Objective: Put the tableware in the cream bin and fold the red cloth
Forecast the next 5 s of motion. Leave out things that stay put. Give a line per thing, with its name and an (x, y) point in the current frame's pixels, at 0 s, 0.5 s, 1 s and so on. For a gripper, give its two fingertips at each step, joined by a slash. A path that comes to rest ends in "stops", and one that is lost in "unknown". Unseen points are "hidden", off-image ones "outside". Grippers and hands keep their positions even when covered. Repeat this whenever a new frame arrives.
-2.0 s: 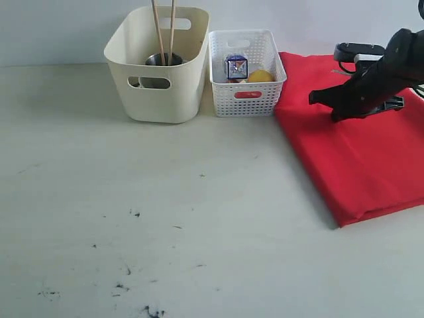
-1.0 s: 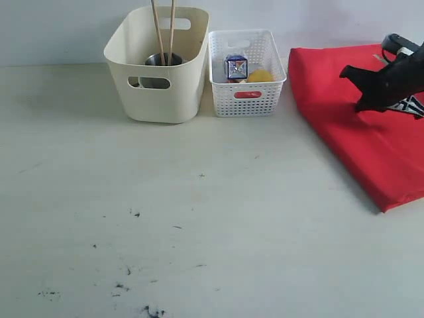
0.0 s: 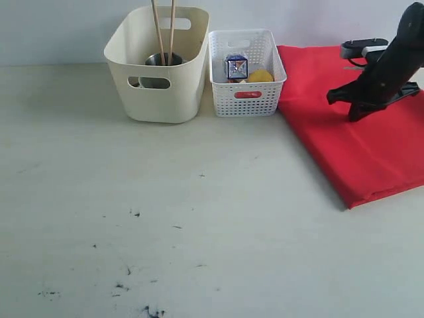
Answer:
red cloth: (364, 120) (359, 113) (355, 106) stops
black gripper: (329, 99)/(350, 119) (322, 86)/(343, 112) (316, 73)/(336, 104) outside outside outside outside outside outside outside outside

